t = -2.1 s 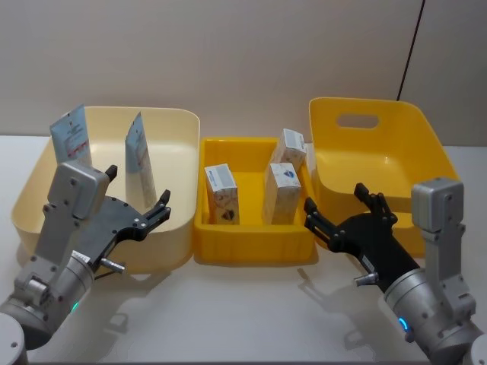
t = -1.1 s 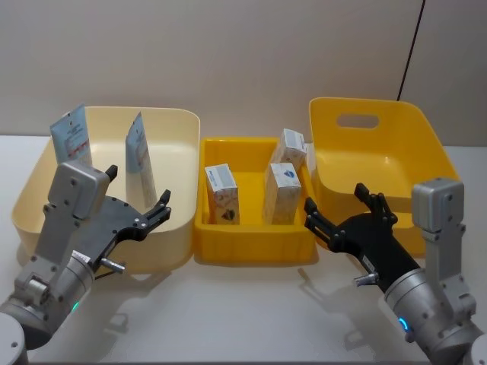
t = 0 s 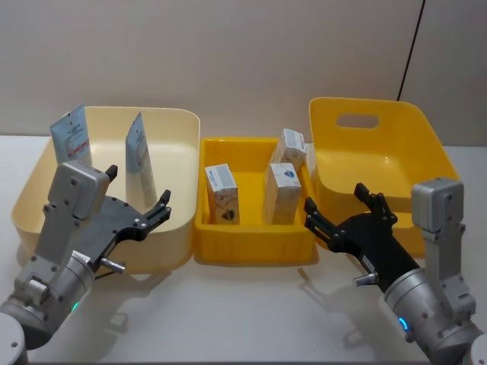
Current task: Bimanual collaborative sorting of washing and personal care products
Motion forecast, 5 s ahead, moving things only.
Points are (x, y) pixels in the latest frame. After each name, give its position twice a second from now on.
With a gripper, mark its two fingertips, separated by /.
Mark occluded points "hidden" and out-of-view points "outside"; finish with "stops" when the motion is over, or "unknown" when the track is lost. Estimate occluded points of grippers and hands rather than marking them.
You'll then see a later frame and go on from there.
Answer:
robot's right gripper: (311, 200)/(360, 185) (298, 186)/(349, 169) (296, 182)/(349, 162) (278, 198)/(332, 181) (261, 204)/(315, 190) (250, 209)/(303, 196) (247, 214)/(300, 202) (246, 210)/(299, 200) (254, 199)/(306, 189) (260, 199)/(310, 191) (262, 192)/(311, 185)

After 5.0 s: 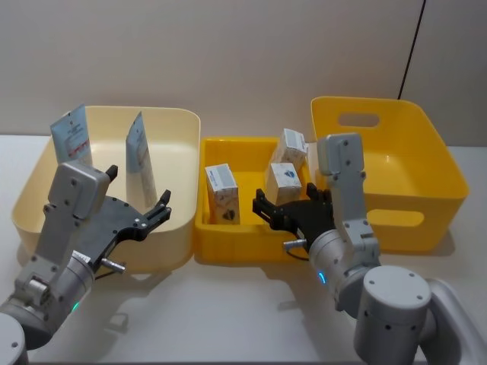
small white carton with blue logo: (282, 194) (282, 194) (277, 194) (273, 190) (270, 182) (278, 155) (303, 100) (364, 92) (425, 84) (408, 129) (373, 188)
robot's right gripper: (262, 192)/(311, 185) (257, 188)/(305, 181) (261, 184)/(295, 180) (266, 183)/(289, 180) (264, 179)/(287, 176) (260, 147)/(284, 142) (298, 87)/(324, 81) (384, 44)/(413, 40) (434, 62)/(462, 60) (391, 92)/(415, 89) (343, 110)/(387, 102)

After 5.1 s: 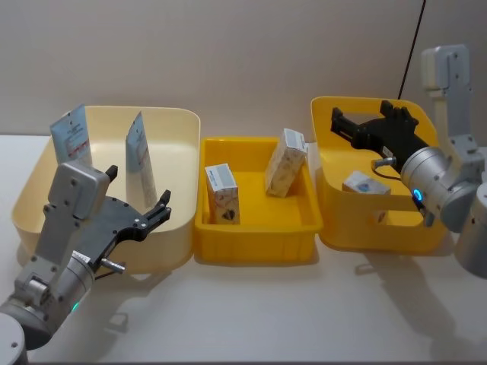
robot's left gripper: (113, 170)/(164, 195) (113, 170)/(164, 195) (113, 170)/(164, 195) (113, 170)/(164, 195) (113, 170)/(164, 195) (111, 155)/(161, 179) (106, 135)/(156, 156) (111, 136)/(159, 155) (114, 139)/(160, 156) (107, 151)/(153, 169) (103, 157)/(149, 176)
robot's right gripper: (338, 112)/(384, 104) (329, 116)/(377, 107) stops

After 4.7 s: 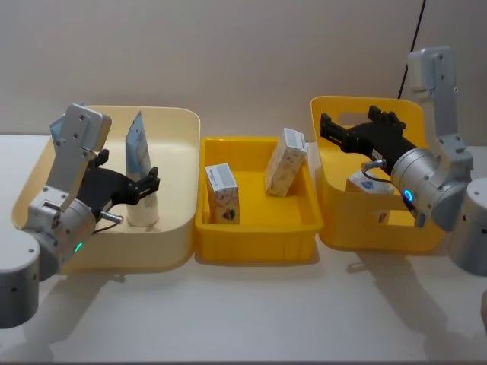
blue and white tube: (140, 172) (140, 172) (140, 172) (140, 172) (141, 171) (141, 171) (142, 171) (142, 171) (142, 169) (144, 154) (150, 125)
robot's left gripper: (105, 155)/(151, 173) (102, 158)/(149, 177) (110, 160)/(156, 179) (118, 162)/(158, 179) (128, 166)/(151, 175) (131, 167)/(148, 174) (132, 168)/(147, 174) (132, 168)/(147, 174) (132, 168)/(147, 174) (135, 154)/(149, 161) (138, 129)/(153, 136)

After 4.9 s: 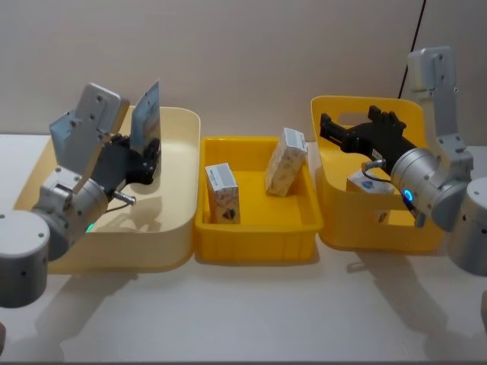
blue and white tube: (146, 135) (163, 84) (183, 45) (198, 34) (207, 36) (211, 41) (213, 47) (214, 51) stops
robot's left gripper: (136, 136)/(151, 143) (153, 83)/(168, 92) (177, 32)/(192, 43) (192, 26)/(207, 37) (201, 28)/(215, 40) (204, 32)/(219, 44) (206, 37)/(220, 49) (207, 42)/(222, 54) stops
robot's right gripper: (327, 117)/(373, 109) (325, 116)/(372, 107) (303, 106)/(348, 90) (278, 97)/(320, 71) (260, 106)/(296, 65) (254, 125)/(284, 74) (247, 129)/(279, 81) (234, 133)/(270, 92) (226, 116)/(265, 78) (224, 101)/(263, 65) (220, 106)/(258, 71)

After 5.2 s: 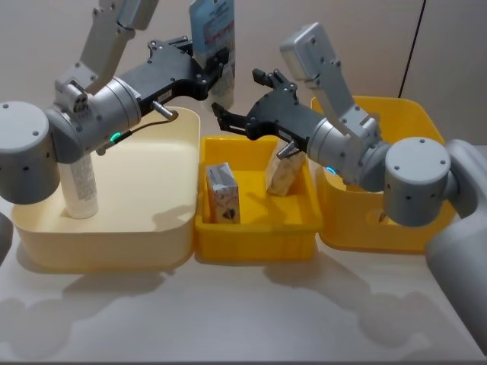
robot's left gripper: (208, 43)/(222, 54) (208, 43)/(222, 53) (207, 45)/(221, 56) (206, 47)/(220, 58) (205, 47)/(220, 58) (205, 47)/(220, 58) (205, 47)/(220, 58) (205, 47)/(220, 58) (205, 47)/(220, 58) (199, 41)/(229, 64) (191, 36)/(235, 70)
robot's right gripper: (217, 105)/(256, 72) (205, 100)/(245, 68) (199, 104)/(237, 72) (186, 104)/(224, 72) (182, 100)/(217, 70) (184, 95)/(210, 74) stops

